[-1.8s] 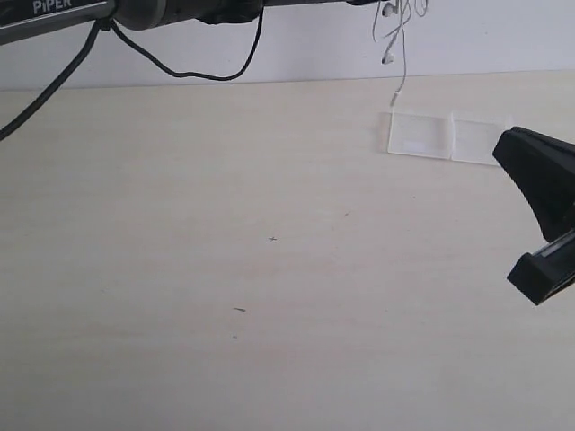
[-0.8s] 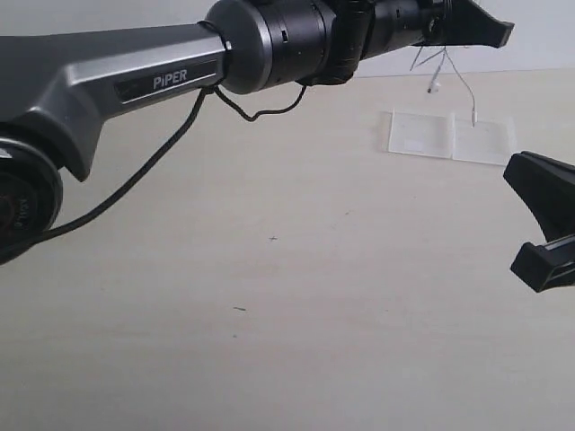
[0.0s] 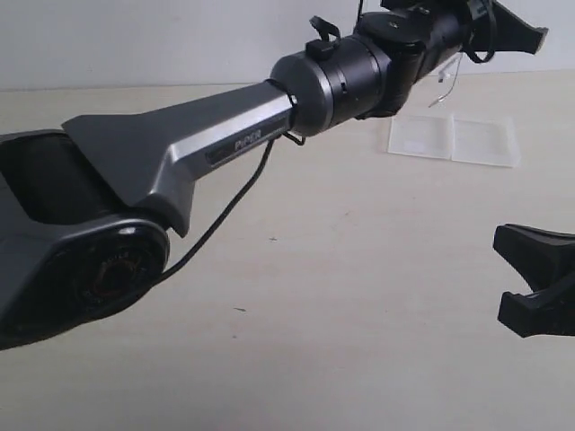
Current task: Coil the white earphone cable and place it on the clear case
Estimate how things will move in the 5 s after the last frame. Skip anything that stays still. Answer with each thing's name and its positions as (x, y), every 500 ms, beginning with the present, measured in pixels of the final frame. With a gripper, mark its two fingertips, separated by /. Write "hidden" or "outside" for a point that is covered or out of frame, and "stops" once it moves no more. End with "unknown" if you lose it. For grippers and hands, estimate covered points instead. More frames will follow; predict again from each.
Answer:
white earphone cable: (447, 47) (423, 39) (444, 61) (430, 63) (428, 84) (435, 96) (437, 111) (438, 118) (437, 115) (432, 114) (429, 116)
robot's left gripper: outside outside/(456, 0) (438, 44)/(439, 44) (435, 39)/(436, 40) (437, 72)/(438, 72) (440, 73)/(441, 73) (437, 101)/(438, 102) (437, 116)/(439, 117) (442, 110)/(443, 111) (425, 104)/(426, 105) (428, 111)/(429, 112)
robot's right gripper: (498, 233)/(499, 233) (498, 236)/(499, 236) (499, 246)/(499, 246) (503, 285)/(503, 285) (503, 282)/(503, 282) (502, 279)/(503, 279) (502, 277)/(502, 277) stops

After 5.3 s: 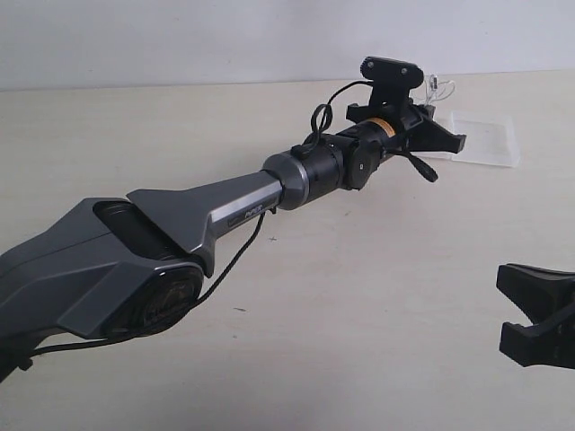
white earphone cable: (430, 117) (432, 119) (433, 120) (449, 131) (451, 133) stops
robot's left gripper: (429, 112)/(430, 113) (429, 119)/(430, 119) (428, 120)/(430, 120) (417, 116)/(441, 124) (412, 116)/(449, 129) (420, 102)/(462, 109) (420, 101)/(462, 107) (436, 106)/(472, 115) (438, 119)/(475, 129) (454, 128)/(455, 129) (462, 139)/(463, 139)

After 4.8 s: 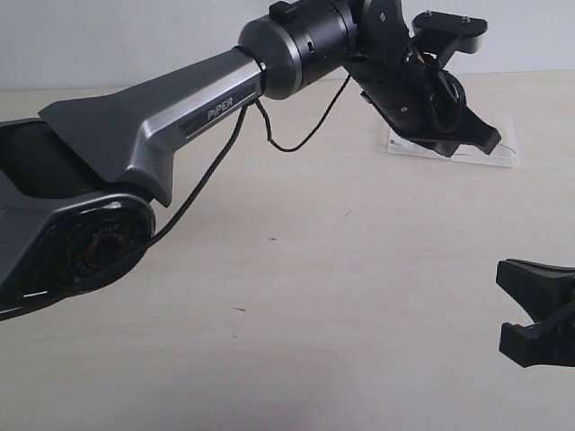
robot's left gripper: (453, 150)/(453, 150) (452, 150)/(452, 150) (410, 175)/(411, 175) (332, 166)/(332, 166) (94, 168)/(95, 168) (87, 170)/(87, 170) (62, 152)/(62, 152) outside outside outside outside

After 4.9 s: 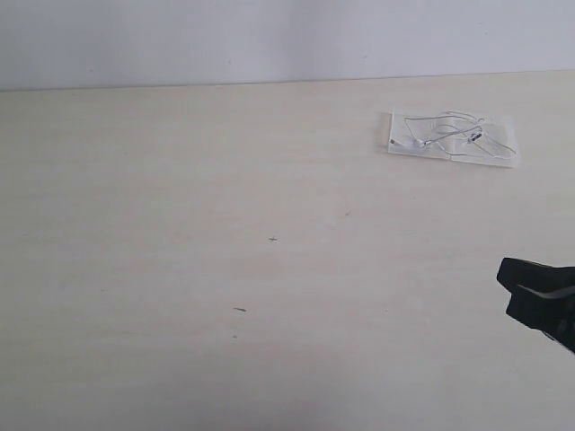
robot's right gripper: (504, 267)/(504, 267) (504, 267)/(504, 267) (504, 267)/(504, 267) outside outside outside stops

